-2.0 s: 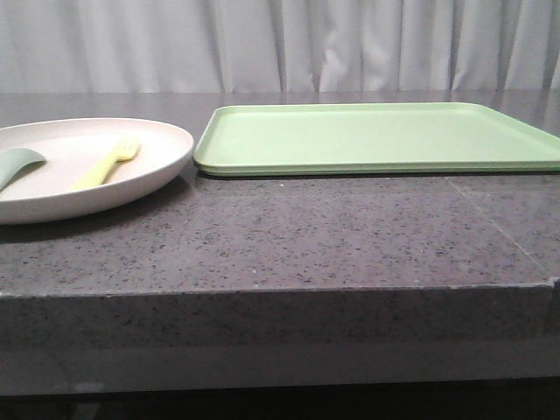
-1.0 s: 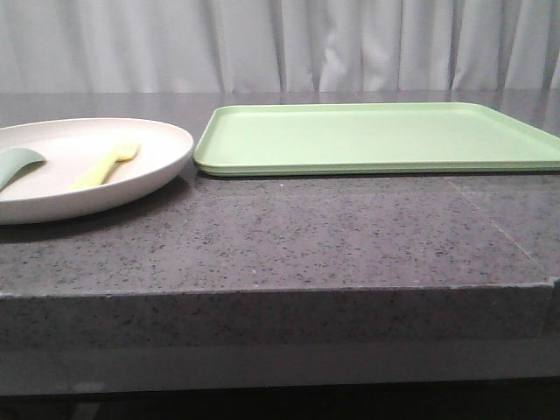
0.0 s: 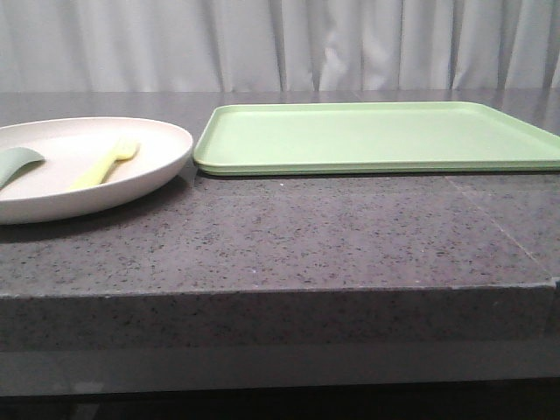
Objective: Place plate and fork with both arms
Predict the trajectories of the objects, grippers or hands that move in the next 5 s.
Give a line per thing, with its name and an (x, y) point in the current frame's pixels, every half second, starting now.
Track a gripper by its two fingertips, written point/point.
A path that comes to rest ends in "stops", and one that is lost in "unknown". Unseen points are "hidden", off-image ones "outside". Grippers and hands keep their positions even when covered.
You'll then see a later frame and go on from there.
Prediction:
pale pink plate: (63, 170) (63, 170) (63, 170) (63, 170) (63, 170) (60, 170) (57, 170) (66, 135) (85, 85) (265, 67) (406, 100)
yellow plastic fork: (106, 165) (106, 165) (106, 165) (106, 165) (106, 165) (102, 166) (98, 166) (105, 135) (125, 91) (304, 71) (433, 102)
grey-green spoon: (10, 166) (10, 166) (10, 166) (10, 166) (10, 166) (9, 165) (7, 165) (16, 129) (32, 80) (212, 66) (347, 101)
robot's left gripper: outside outside outside outside outside outside outside outside outside (157, 55)/(159, 54) (297, 102)/(299, 100)

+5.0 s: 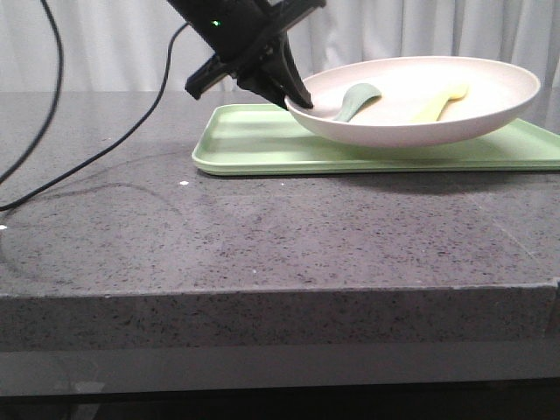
pale pink plate: (413, 102) (394, 110) (388, 126) stops
yellow plastic fork: (439, 103) (420, 113) (416, 128) (416, 128) (416, 128) (416, 128) (416, 128) (416, 128) (414, 127) stops
grey-green spoon: (353, 102) (343, 112) (339, 123) stops
robot's left gripper: (297, 103)/(300, 102) (284, 114)/(290, 110) (260, 106)/(282, 94) (197, 15)/(198, 14) (40, 2)/(40, 2) outside outside stops
robot's right gripper: outside outside outside outside outside outside (480, 2)/(550, 14) (387, 94)/(437, 104) (387, 120)/(429, 127) (403, 126)/(415, 128) (409, 122)/(418, 123)

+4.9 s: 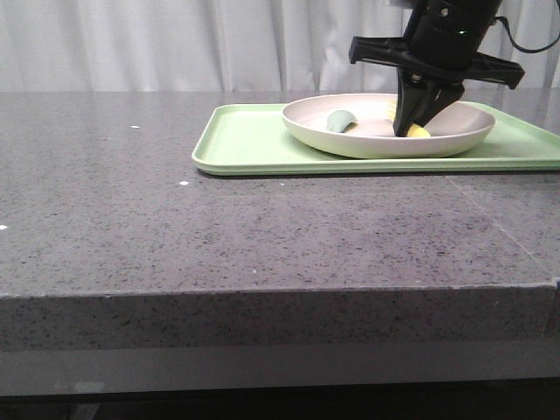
yellow plastic fork: (408, 123) (451, 122) (493, 120) (518, 126) (517, 138) stops
robot's right gripper: (406, 124)/(415, 126) (470, 64)/(479, 64) (523, 102)/(532, 102) (512, 124)/(527, 124) (528, 42)/outside outside outside outside outside stops

